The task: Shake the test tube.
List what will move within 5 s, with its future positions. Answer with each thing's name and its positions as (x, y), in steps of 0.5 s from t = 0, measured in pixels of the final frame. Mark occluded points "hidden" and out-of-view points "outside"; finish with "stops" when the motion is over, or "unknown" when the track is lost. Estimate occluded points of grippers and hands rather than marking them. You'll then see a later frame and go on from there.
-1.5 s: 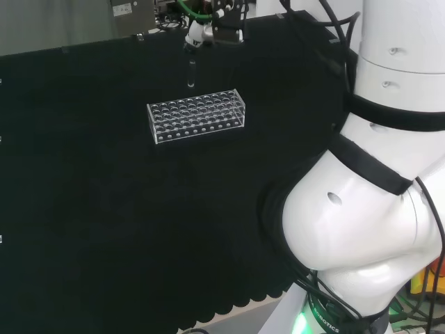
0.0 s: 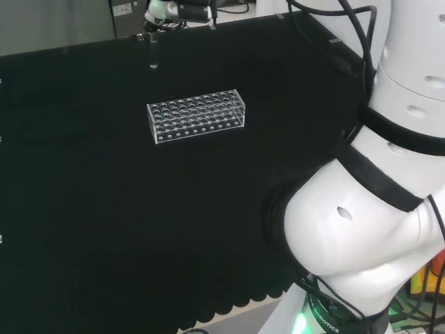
clear test tube: (153, 49) (198, 47) (244, 45) (289, 42) (238, 45) (187, 48) (168, 53) (224, 56) (263, 51) (245, 49) (186, 53)
robot's hand: (150, 23) (196, 22) (279, 22) (286, 21) (235, 22) (166, 17) (157, 29) (217, 34) (262, 29) (241, 29) (173, 30)

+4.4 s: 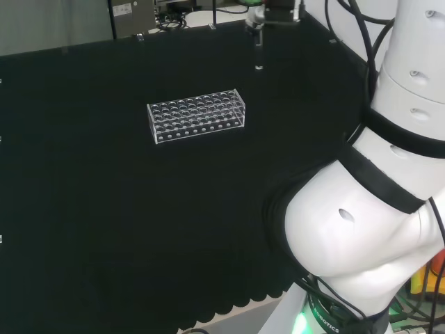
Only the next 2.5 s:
clear test tube: (259, 49) (189, 52) (171, 54) (209, 50) (246, 45) (269, 42)
robot's hand: (253, 28) (183, 30) (166, 30) (206, 34) (250, 21) (256, 24)

